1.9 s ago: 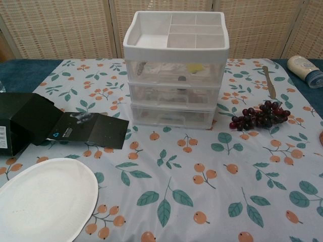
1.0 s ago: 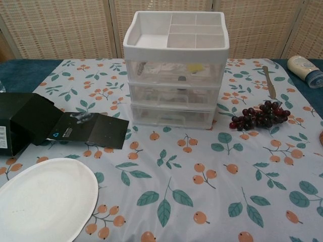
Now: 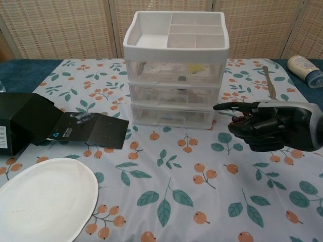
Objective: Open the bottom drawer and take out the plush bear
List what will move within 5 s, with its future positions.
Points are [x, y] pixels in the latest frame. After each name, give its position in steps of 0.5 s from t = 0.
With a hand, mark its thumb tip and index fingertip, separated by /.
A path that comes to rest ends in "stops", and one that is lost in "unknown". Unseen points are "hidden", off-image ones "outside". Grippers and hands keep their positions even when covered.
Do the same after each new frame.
robot hand: [230, 127]/[214, 107] [199, 129]/[190, 121] [178, 131]/[171, 122] [164, 131]/[160, 123] [161, 130]/[157, 122] [160, 130]/[156, 122] [159, 134]/[155, 125] [161, 133]/[156, 127] [176, 127]/[167, 119] [193, 124]/[181, 112] [198, 125]/[186, 113]

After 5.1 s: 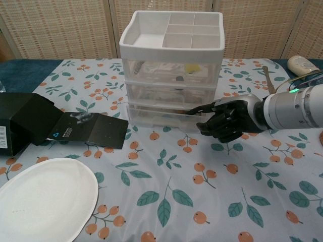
clear plastic drawer: [170, 108] [170, 112] [169, 124] [170, 131] [172, 137] stops
tan plush bear: hidden [184, 107] [184, 116] [186, 123] [187, 127] [187, 127] [187, 127] [186, 127] [184, 128] [180, 129] [180, 129]
yellow binder clip: hidden hidden [149, 111] [150, 119] stops
robot hand: [197, 125]/[186, 114] [199, 131]/[185, 124] [206, 140]/[190, 138] [213, 148]/[193, 145] [218, 148]/[196, 139] [223, 136]/[198, 117] [218, 131]/[197, 117] [209, 130]/[195, 120] [202, 134]/[192, 123] [198, 140]/[182, 129] [206, 131]/[192, 122]

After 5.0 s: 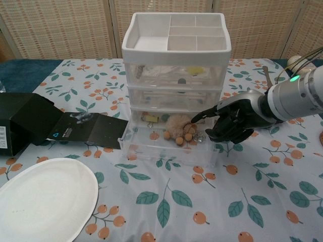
tan plush bear: [180, 129] [175, 133] [171, 137] [171, 137] [171, 137] [171, 137] [171, 137] [172, 137] [176, 141] [176, 141] [176, 124]
robot hand: [206, 131]/[192, 122] [196, 137]/[183, 129] [200, 132]/[183, 120] [200, 124]/[177, 102] [189, 136]/[164, 110] [185, 144]/[159, 118] [184, 147]/[160, 125] [185, 149]/[163, 127] [184, 149]/[170, 133] [184, 148]/[170, 132] [185, 130]/[169, 112]

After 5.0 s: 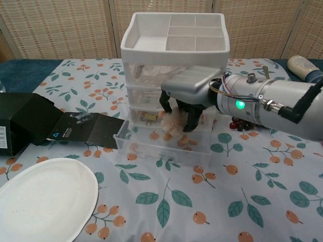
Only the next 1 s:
tan plush bear: [176, 124] [217, 96] [258, 114]
robot hand: [185, 130]/[169, 112] [228, 104]/[210, 83] [270, 121]/[252, 102]

